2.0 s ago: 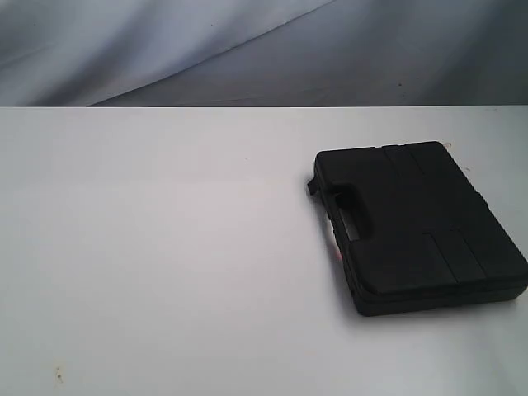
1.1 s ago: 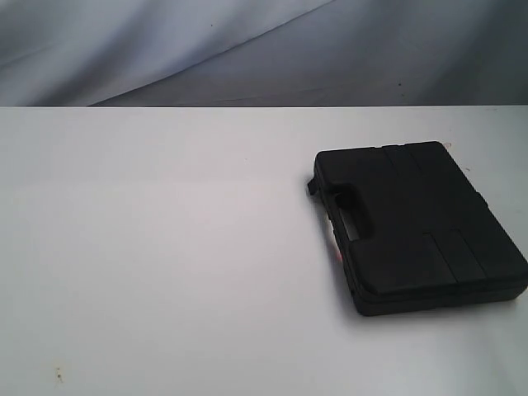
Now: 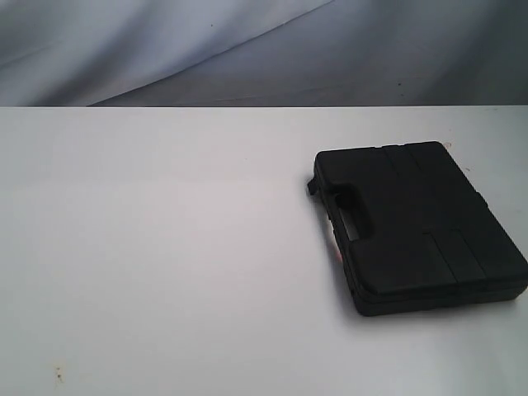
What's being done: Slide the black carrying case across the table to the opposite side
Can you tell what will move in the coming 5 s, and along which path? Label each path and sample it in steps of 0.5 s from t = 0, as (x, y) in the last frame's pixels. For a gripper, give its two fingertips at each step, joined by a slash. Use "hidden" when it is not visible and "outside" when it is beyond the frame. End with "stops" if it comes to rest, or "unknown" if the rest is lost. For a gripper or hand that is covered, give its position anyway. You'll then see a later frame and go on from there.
robot's right gripper: outside outside outside outside outside outside (526, 151)/(526, 151) (430, 129)/(430, 129) (368, 186)/(368, 186) (355, 218)/(355, 218) (325, 227)/(325, 227)

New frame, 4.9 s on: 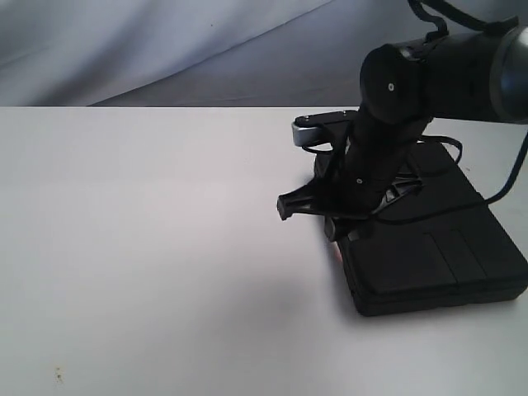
black carrying case: (418, 226) (418, 226) (418, 226) (418, 226) (418, 226) (418, 226) (418, 226) (408, 226) (338, 217) (296, 211) (293, 209)
robot's right gripper: (332, 237)/(332, 237) (320, 206)/(322, 206) (320, 208)/(349, 203) (318, 218)/(345, 214) (329, 222)/(354, 219) (325, 229)/(348, 227) (327, 226)/(340, 225) (312, 222)/(324, 222) (240, 212)/(252, 212) (212, 209)/(224, 210) (209, 206)/(220, 207)

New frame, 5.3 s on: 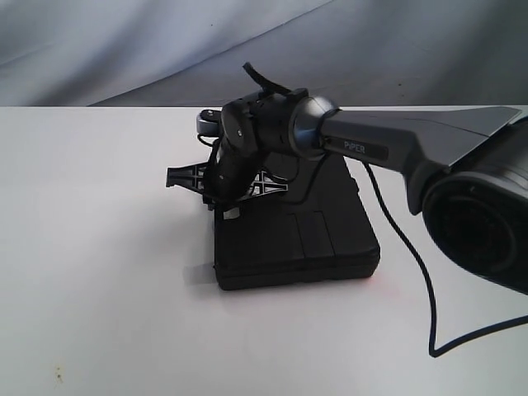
black carrying case: (291, 208) (311, 205) stops
robot's right gripper: (211, 205)/(222, 206) (231, 204)/(243, 203) (224, 195)/(243, 195) (246, 138)/(261, 134) (281, 101)/(281, 101) (330, 53)/(330, 53) (400, 45)/(400, 45) (462, 3)/(462, 3) (458, 31)/(458, 31) (449, 8)/(449, 8) outside

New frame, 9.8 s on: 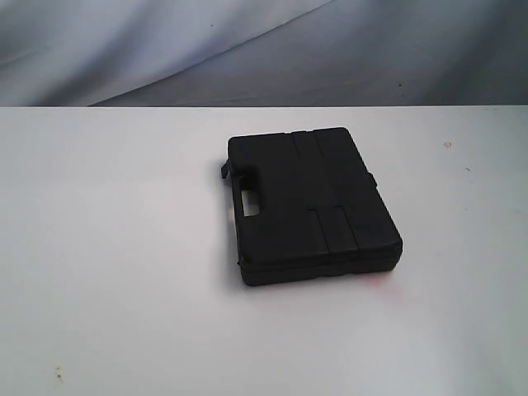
robot's left gripper: outside outside outside outside (106, 205)/(106, 205) (205, 202)/(205, 202) (234, 170)/(234, 170) (235, 185)/(235, 185) (226, 185)/(234, 183) (226, 199)/(255, 193) (228, 208)/(257, 201)

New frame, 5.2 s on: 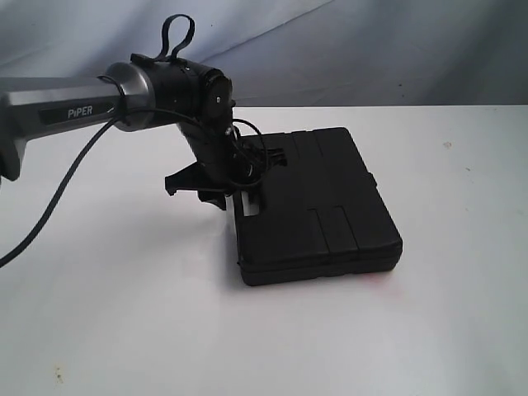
black carrying case: (311, 205) (298, 206) (278, 209) (257, 212) (208, 214) (159, 217) (124, 217) (117, 217) stops
robot's left gripper: (229, 208)/(258, 202) (234, 211)/(245, 209) (210, 205)/(221, 206) (189, 203)/(200, 204) (131, 210)/(142, 210) (66, 217)/(77, 217) (57, 216)/(69, 216) (54, 217)/(66, 217) (53, 218)/(65, 217) (50, 217)/(67, 217) (46, 212)/(71, 212)

